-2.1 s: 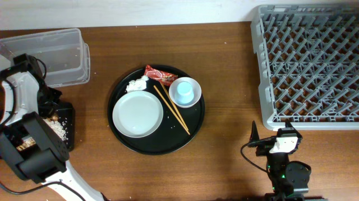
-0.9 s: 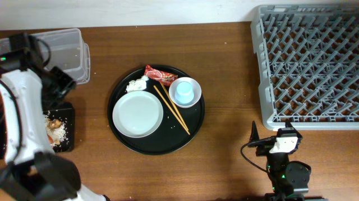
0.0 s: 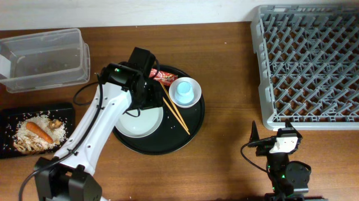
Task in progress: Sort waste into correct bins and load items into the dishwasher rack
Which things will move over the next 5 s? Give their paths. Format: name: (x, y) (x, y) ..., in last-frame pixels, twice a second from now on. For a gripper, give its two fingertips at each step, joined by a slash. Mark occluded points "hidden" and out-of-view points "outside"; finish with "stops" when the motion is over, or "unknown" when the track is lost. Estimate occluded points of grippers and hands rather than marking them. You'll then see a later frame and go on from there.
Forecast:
crumpled white napkin: hidden hidden (137, 84) (137, 84) (137, 84) (137, 84) (131, 73) (128, 76) (129, 92) (113, 88) (93, 78)
red wrapper: (160, 75) (160, 75) (160, 75) (160, 75) (160, 75) (160, 75) (149, 65) (146, 66) (141, 66) (138, 65) (136, 65)
robot's left gripper: (128, 108)/(157, 102) (129, 107)/(157, 101) (121, 71)/(147, 65) (128, 77)/(151, 77) (131, 85)/(148, 85) (137, 82)/(142, 82) (135, 65)/(135, 65) (132, 63)/(132, 63) (130, 83)/(130, 83) (136, 93)/(136, 93) (101, 32)/(101, 32)

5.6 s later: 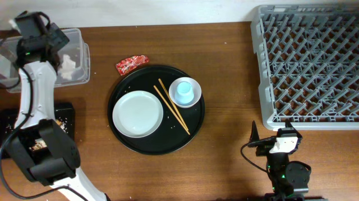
red wrapper: (132, 64) (132, 64) (132, 64) (132, 64) (132, 64) (133, 63) (127, 58) (95, 38) (63, 19) (65, 56) (77, 61)
robot's left gripper: (34, 50)/(57, 33) (90, 33)/(113, 23) (113, 28)/(140, 28) (117, 50)/(141, 50) (119, 56)/(142, 57) (118, 62)/(141, 63) (126, 65)/(135, 65) (130, 63)/(130, 63) (72, 29)/(72, 29) (38, 61)/(62, 46) (79, 61)/(97, 45)

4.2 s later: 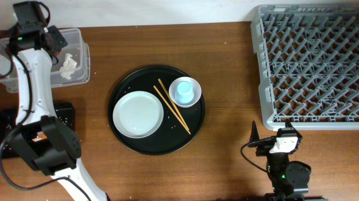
red wrapper: (57, 52) (72, 59) hidden hidden hidden hidden hidden (77, 61) stops
robot's left gripper: (49, 45)/(53, 44) (49, 64)/(73, 49) (89, 70)/(108, 53) (134, 84)/(163, 79) (107, 90)/(139, 82) (75, 100)/(107, 86) (33, 107)/(65, 89) (30, 109)/(61, 91) stops
robot's right gripper: (254, 122)/(284, 120) (254, 122)/(284, 120) (254, 122)/(284, 120) (254, 122)/(284, 120) (254, 122)/(284, 120) (254, 122)/(284, 120) (219, 153)/(237, 129) (217, 179)/(225, 145) (235, 149)/(255, 121) (221, 117)/(222, 87) (182, 97)/(193, 92)

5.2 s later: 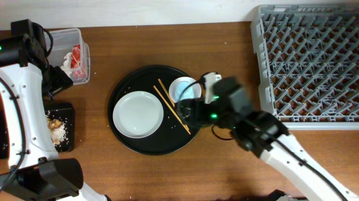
light blue cup: (185, 92) (185, 92) (185, 92) (185, 92) (185, 92) (197, 76) (264, 59) (316, 73) (319, 79) stops
robot's right gripper: (177, 105)/(201, 101) (167, 77)/(195, 70) (167, 88)/(191, 83) (174, 91)/(193, 88) (176, 92)/(193, 89) (181, 87)/(194, 86) (277, 48)/(292, 51) (322, 64)/(337, 72) (305, 54)/(326, 64) (183, 76)/(209, 68) (160, 106)/(179, 97)

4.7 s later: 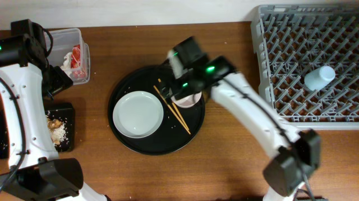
robot's right gripper: (161, 96)/(185, 86) (166, 103)/(181, 97) (188, 87)/(211, 88) (194, 97)/(208, 100) (198, 98)/(203, 99) (198, 98)/(198, 98) (251, 45)/(251, 45) outside outside outside (344, 67)/outside

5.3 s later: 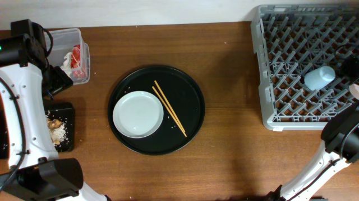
small pale pink bowl: (357, 91) (357, 91) (357, 89) (354, 62) (343, 49) (346, 57) (352, 68) (349, 78) (346, 82) stops
robot's right gripper: (343, 78)/outside (348, 78)/(357, 82) (351, 81)/(352, 82) outside (335, 42)/(335, 42) (353, 51)/(353, 51) (356, 61)/(357, 61) outside (311, 10)/(325, 19) (186, 67)/(201, 63) (163, 91)/(176, 86)

